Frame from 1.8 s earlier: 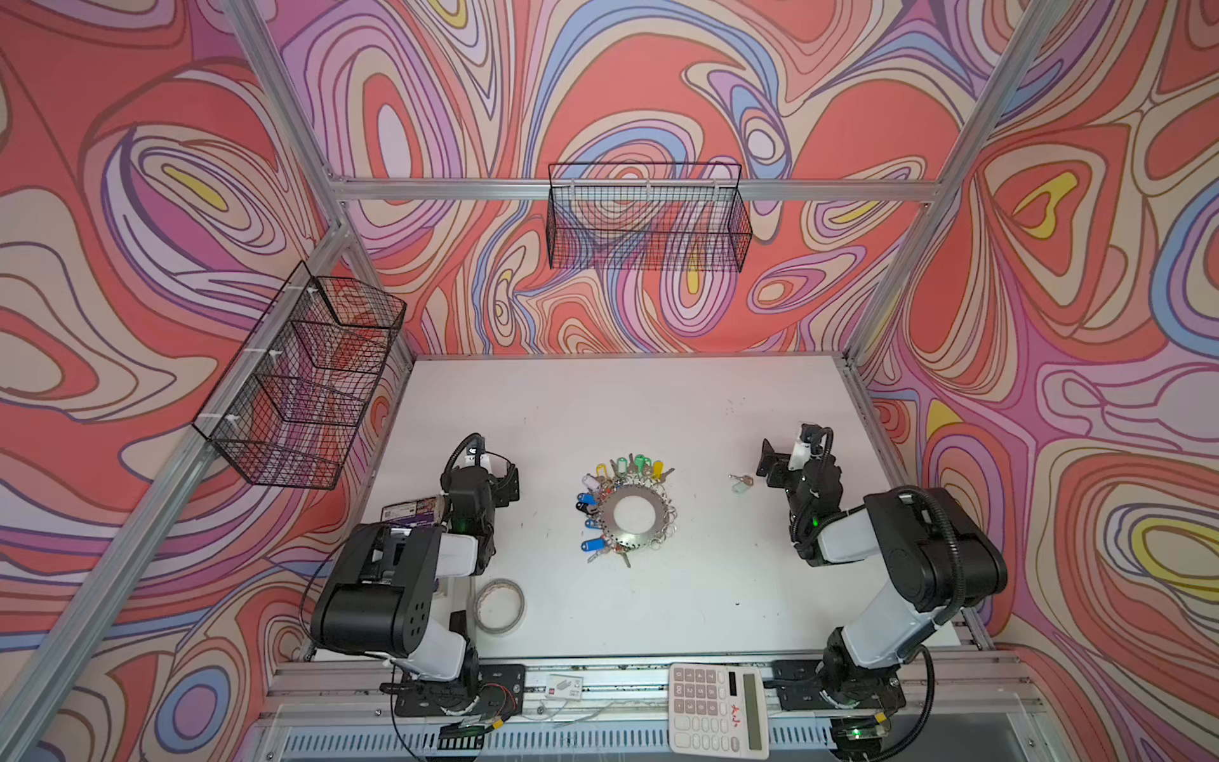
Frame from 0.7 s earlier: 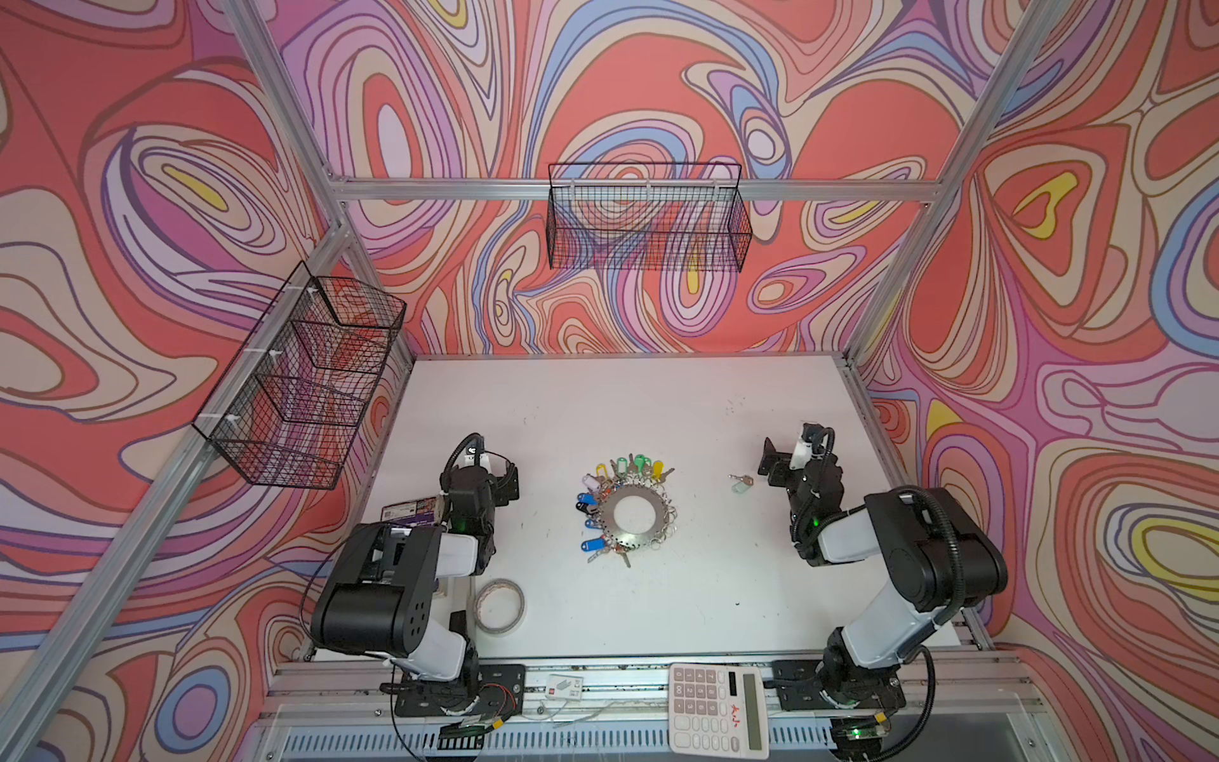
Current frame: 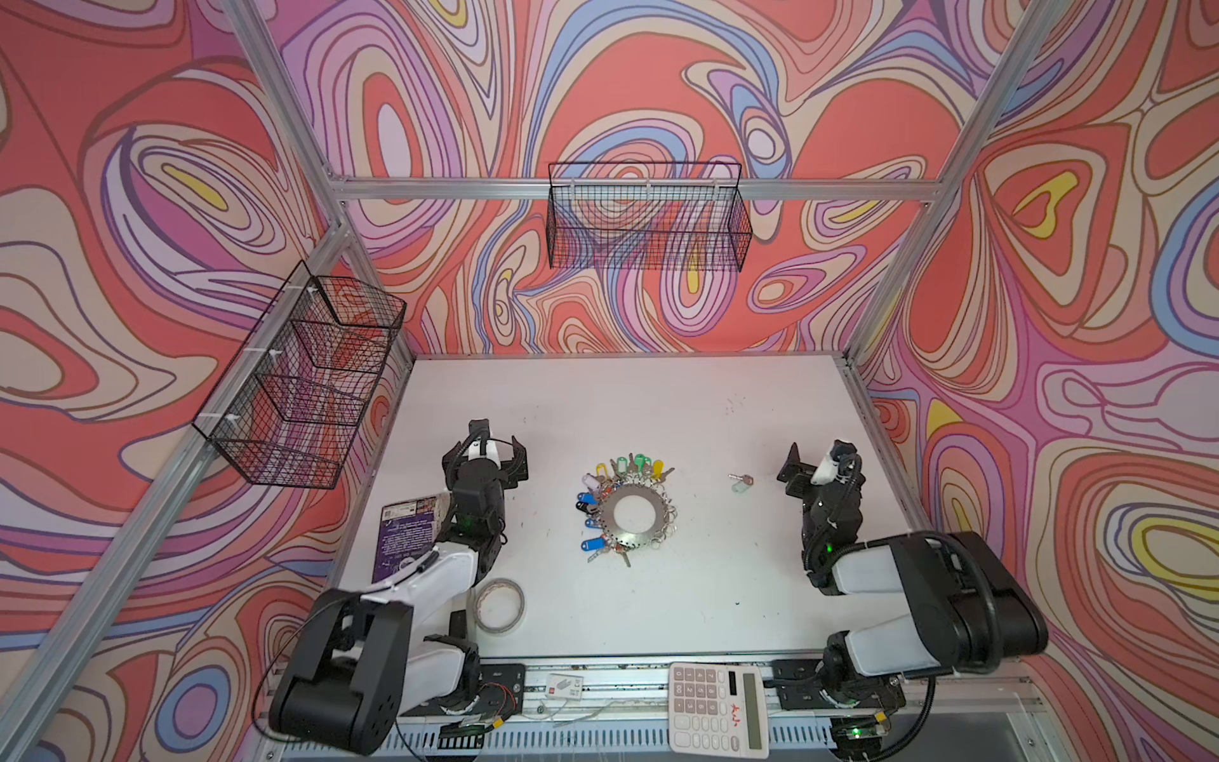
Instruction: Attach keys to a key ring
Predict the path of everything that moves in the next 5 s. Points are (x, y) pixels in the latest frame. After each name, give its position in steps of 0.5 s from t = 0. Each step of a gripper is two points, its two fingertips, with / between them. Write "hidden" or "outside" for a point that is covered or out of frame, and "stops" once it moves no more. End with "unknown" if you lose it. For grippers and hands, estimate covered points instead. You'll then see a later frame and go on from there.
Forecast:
robot's left gripper: (461, 444)/(511, 439) (464, 484)/(503, 457) (555, 523)/(585, 510) (587, 553)/(622, 547) (575, 557)/(612, 551) (571, 561)/(608, 554) (566, 561)/(603, 554) (563, 568)/(601, 560) stops
robot's right gripper: (793, 445)/(840, 458) (840, 438)/(866, 470) (737, 461)/(770, 475) (663, 543)/(683, 540) (647, 542)/(663, 540) (641, 545)/(650, 544) (639, 534)/(646, 534) (635, 549)/(644, 547) stops

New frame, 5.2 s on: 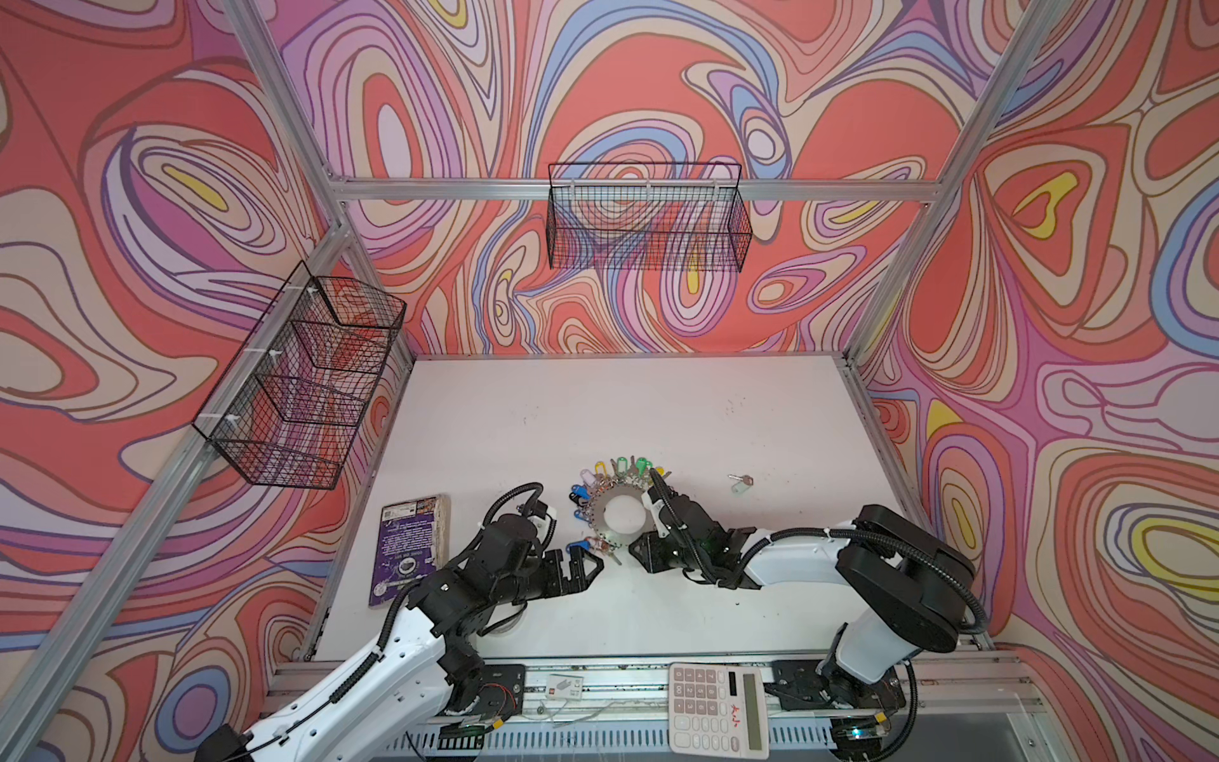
robot's left gripper: (563, 572)/(601, 564) (563, 573)/(601, 564) (562, 575)/(600, 566) (561, 576)/(599, 567) (563, 577)/(601, 569) (563, 577)/(601, 569) (562, 580)/(600, 571) (563, 579)/(600, 570) (562, 577)/(599, 569) (559, 537)/(593, 538) (555, 491)/(593, 510)
robot's right gripper: (630, 549)/(639, 547) (631, 548)/(635, 547) (632, 546)/(632, 546) (639, 537)/(639, 537) (654, 539)/(654, 539) (650, 542)/(654, 541) (645, 544)/(652, 542) (643, 541)/(647, 540) (647, 540)/(647, 540) (649, 515)/(650, 515) (647, 496)/(648, 496)

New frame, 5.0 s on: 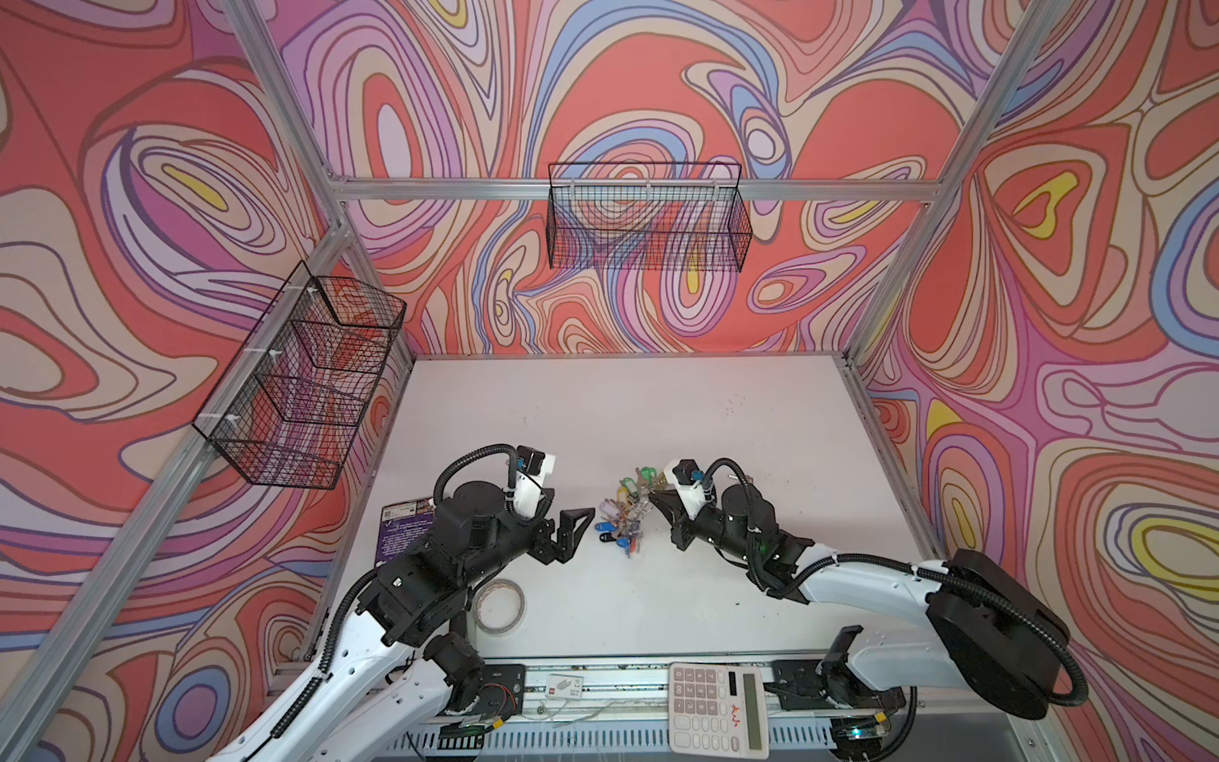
large key ring with coloured keys: (634, 507) (632, 530) (632, 551) (632, 557) (632, 560) (632, 559) (632, 557) (632, 556) (634, 558) (637, 554) (642, 548)
robot's left gripper: (555, 492)/(593, 511) (589, 485)/(615, 524) (624, 509)/(629, 530) (639, 516)/(641, 528) (637, 524)/(638, 538) (639, 530)/(640, 537) (640, 528)/(640, 528) (641, 524)/(641, 524) (637, 528)/(637, 529) (634, 528)/(635, 528) (601, 496)/(619, 519)
robot's right gripper: (649, 496)/(649, 496) (642, 510)/(642, 510) (643, 527)/(643, 526) (643, 533)/(643, 533) (643, 534)/(643, 533) (642, 533)/(642, 533) (643, 530)/(643, 529) (646, 525)/(646, 525) (644, 529)/(644, 527) (641, 528)/(641, 528) (653, 517)/(653, 517)

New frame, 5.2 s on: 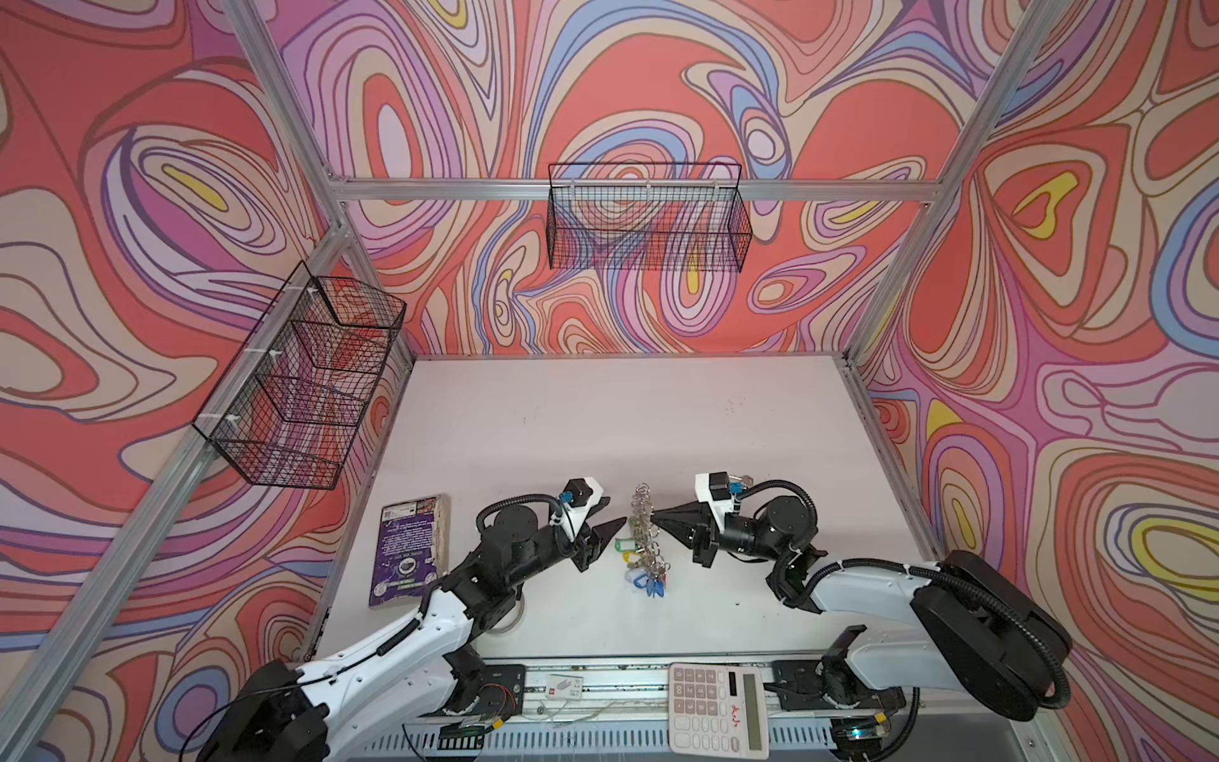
large key ring with coloured keys: (644, 545) (643, 551) (641, 554) (641, 556) (644, 556) (644, 556) (644, 556) (641, 557) (634, 562) stops
robot's left gripper: (610, 501)/(625, 520) (634, 506)/(643, 524) (638, 518)/(644, 533) (638, 525)/(645, 543) (642, 523)/(647, 537) (646, 528)/(648, 532) (647, 529)/(647, 530) (649, 525)/(649, 526) (655, 515)/(655, 516) (634, 533)/(634, 534) (635, 534)/(635, 535)
robot's right gripper: (652, 517)/(652, 516) (648, 518)/(648, 518) (647, 519)/(647, 519) (648, 522)/(648, 522) (647, 523)/(648, 522) (647, 523)/(648, 523) (648, 522)/(648, 520) (675, 514)/(695, 480) (674, 523)/(689, 498) (665, 527)/(675, 502) (647, 538)/(650, 516)

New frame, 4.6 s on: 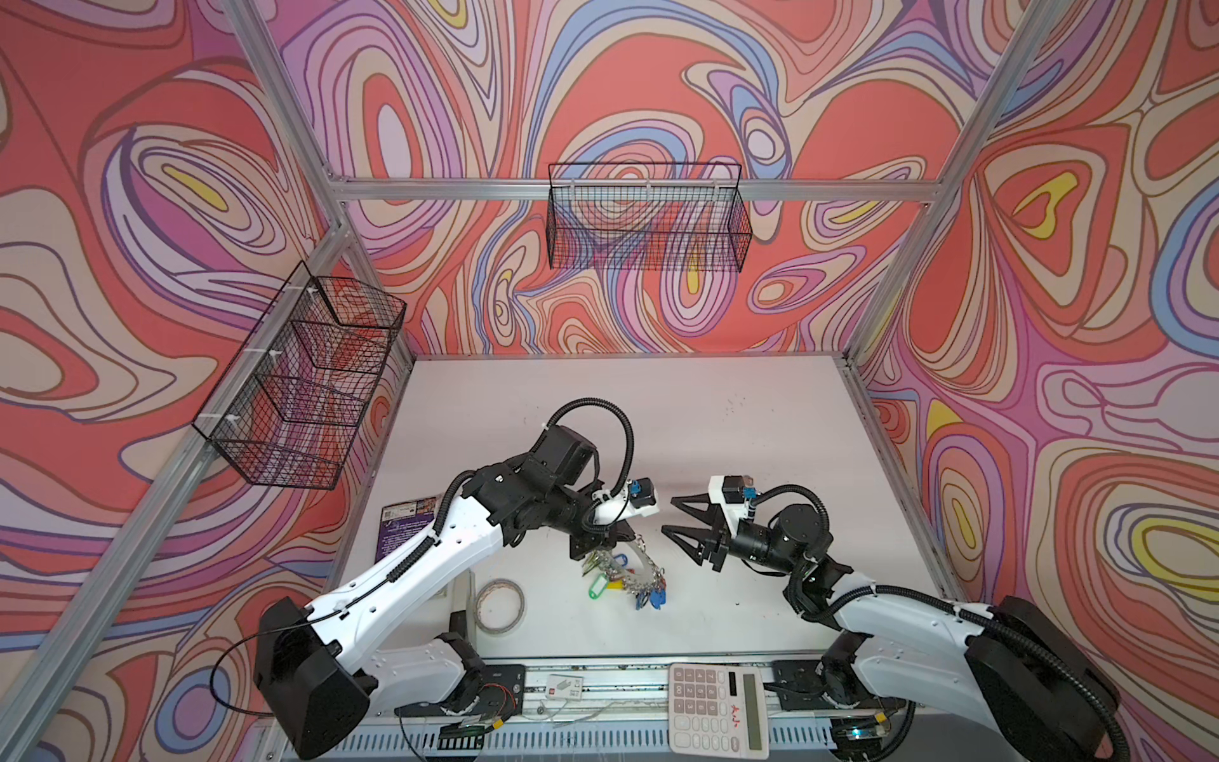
robot's left gripper: (633, 537)/(633, 537) (636, 534)/(636, 534) (639, 535)/(639, 535) (640, 535)/(640, 536) (639, 535)/(639, 535) (640, 532)/(640, 533) (635, 502)/(644, 523) (622, 528)/(631, 542) (629, 525)/(637, 541) (635, 525)/(641, 539) (640, 538)/(640, 538)
robot's right gripper: (662, 528)/(671, 503) (646, 539)/(649, 519) (645, 538)/(646, 526) (644, 535)/(645, 530) stops

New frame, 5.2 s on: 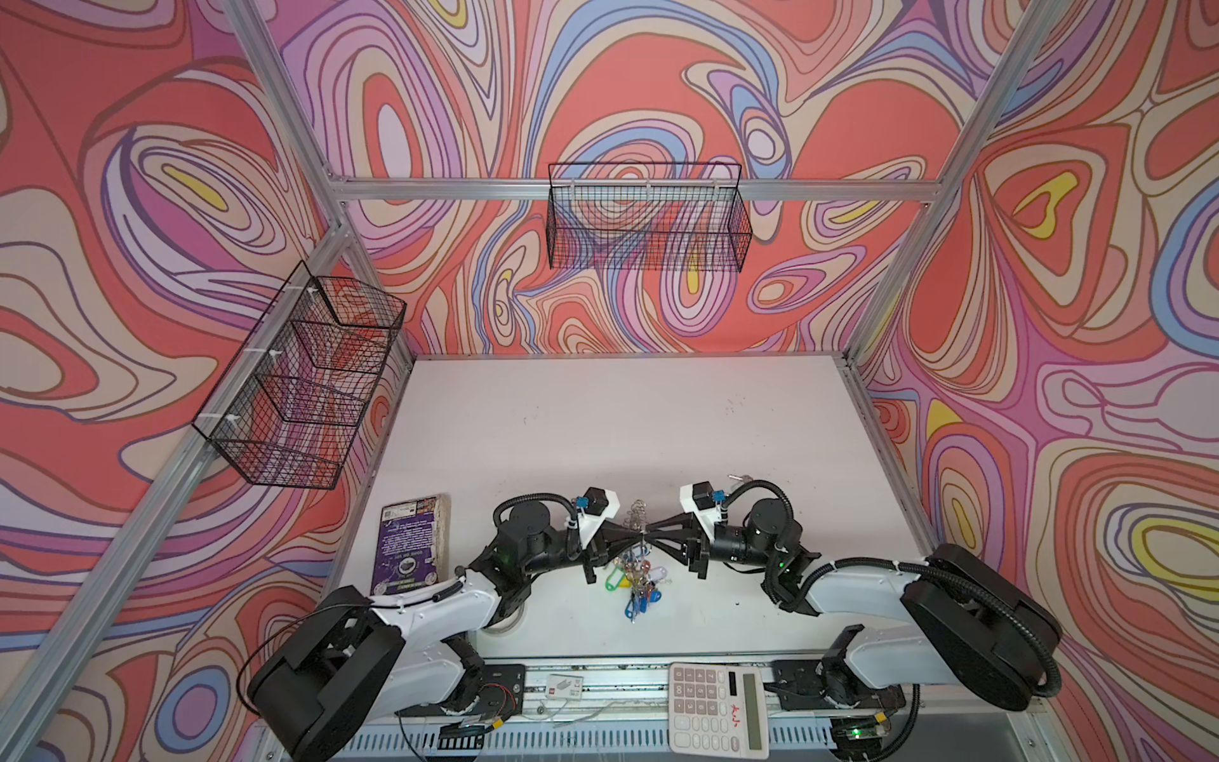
large key ring with coloured keys: (636, 562) (640, 554) (631, 548) (636, 542) (638, 536) (645, 548) stops
robot's left gripper: (641, 536)/(641, 536) (642, 520)/(642, 520) (637, 518)/(637, 518) (638, 515)/(638, 515) (645, 506)/(645, 506) (652, 514)/(652, 515) stops
robot's right gripper: (645, 537)/(646, 531) (665, 527)/(672, 504) (663, 531)/(673, 502) (656, 527)/(663, 500) (660, 506)/(666, 488) (658, 498)/(663, 487) (661, 530)/(663, 518) (660, 521)/(663, 507) (653, 521)/(654, 512) (649, 526)/(649, 519) (648, 525)/(648, 525)

